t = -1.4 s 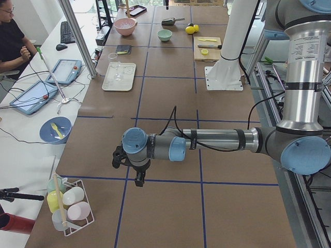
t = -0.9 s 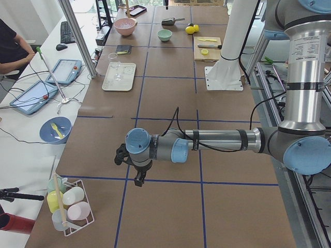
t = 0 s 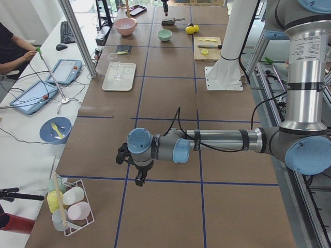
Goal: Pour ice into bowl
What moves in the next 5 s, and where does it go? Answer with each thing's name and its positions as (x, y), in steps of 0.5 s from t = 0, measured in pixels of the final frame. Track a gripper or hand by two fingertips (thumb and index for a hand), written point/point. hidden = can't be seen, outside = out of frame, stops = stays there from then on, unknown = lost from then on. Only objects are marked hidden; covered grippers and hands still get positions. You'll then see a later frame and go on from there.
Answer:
green bowl: (164, 35) (164, 35) (164, 35) (164, 35) (164, 35) (165, 45) (166, 58) (166, 72) (166, 78) (166, 83) (165, 85)
hand on the left: (34, 51)/(37, 52) (32, 54)/(35, 55) (30, 57)/(33, 58) (30, 59)/(32, 60) stops
robot's right gripper: (167, 16)/(165, 13) (165, 27)/(164, 23) (164, 33)/(164, 29) (165, 35)/(165, 32) (165, 34)/(165, 34) (163, 35)/(163, 35) (164, 52)/(164, 52) (170, 70)/(170, 70) (170, 79)/(170, 79) (169, 82)/(170, 82) (169, 83)/(169, 83)

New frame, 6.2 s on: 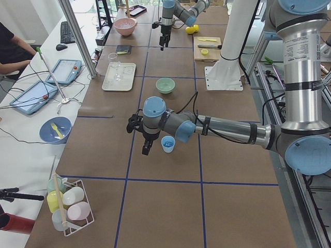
robot's left gripper: (146, 153)/(152, 138) (156, 138)/(160, 124) (159, 137)/(164, 123) (161, 141)/(166, 127) (167, 142)/(169, 128) (172, 144)/(172, 130) (177, 146)/(176, 133) (175, 150)/(174, 137) (173, 151)/(173, 138) (171, 152)/(171, 139) (168, 154)/(167, 141)
robot's right gripper: (162, 52)/(166, 49) (163, 47)/(167, 43) (163, 46)/(167, 43) (163, 46)/(167, 43) (163, 46)/(167, 43) (163, 46)/(167, 43) (163, 46)/(167, 43) (164, 45)/(168, 41) stops

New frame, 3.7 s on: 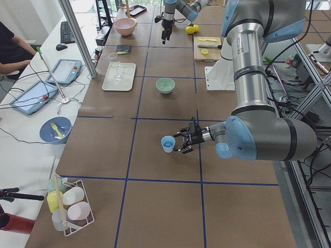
light blue cup: (168, 144) (168, 144) (168, 144) (167, 144) (165, 139) (163, 135) (163, 116) (163, 94) (163, 78) (162, 80) (162, 82)
robot's left gripper: (174, 150)/(173, 137) (173, 151)/(172, 139) (169, 153)/(169, 141) (166, 154)/(165, 142) (163, 155)/(162, 144) (159, 145)/(159, 136) (156, 117)/(159, 109) (156, 89)/(160, 84) (156, 80)/(160, 80) (156, 81)/(160, 86) (156, 80)/(159, 88)

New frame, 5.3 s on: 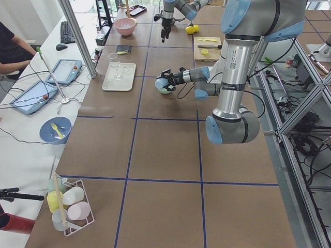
light blue cup: (161, 83) (162, 81) (162, 79) (162, 79) (162, 93) (162, 106) (162, 122) (162, 137) (162, 138) stops
robot's left gripper: (157, 79)/(159, 88) (157, 79)/(160, 87) (157, 77)/(160, 86) (157, 74)/(160, 82) (157, 89)/(162, 91) (158, 110)/(161, 105) (160, 131)/(161, 122) (158, 143)/(159, 133) (157, 145)/(158, 136) stops

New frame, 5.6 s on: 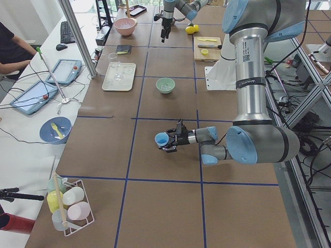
robot's left gripper: (158, 148)/(159, 137) (161, 149)/(163, 137) (167, 149)/(169, 137) (172, 149)/(175, 136) (180, 148)/(184, 135) (178, 152)/(184, 140) (170, 155)/(178, 143) (154, 158)/(162, 146) (141, 157)/(150, 144) stops
robot's right gripper: (163, 43)/(167, 39) (163, 43)/(167, 39) (163, 42)/(167, 39) (163, 41)/(167, 38) (164, 41)/(168, 38) (166, 45)/(169, 42) (170, 54)/(173, 50) (167, 68)/(171, 64) (164, 80)/(169, 75) (166, 84)/(170, 79) (168, 83)/(168, 82)

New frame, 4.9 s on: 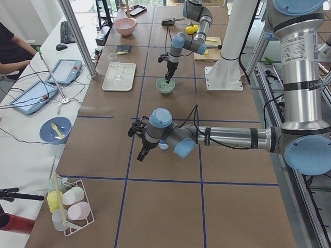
green bowl: (165, 85) (166, 71) (167, 57) (167, 44) (169, 38) stops
robot's left gripper: (141, 159)/(149, 146) (143, 159)/(151, 146) (143, 163)/(149, 147) (130, 163)/(135, 147) (130, 167)/(135, 150) (131, 163)/(137, 146) (132, 162)/(137, 145) (132, 165)/(137, 148) (134, 170)/(139, 153) (143, 171)/(146, 153) (144, 172)/(147, 154)
robot's right gripper: (167, 84)/(169, 82) (166, 71)/(167, 71) (167, 51)/(167, 51) (169, 42)/(169, 41) (170, 34)/(170, 34) (171, 34)/(171, 34) (171, 35)/(171, 34) (169, 31)/(170, 29) (167, 19)/(168, 16) (167, 10)/(167, 7) (166, 6)/(166, 2)

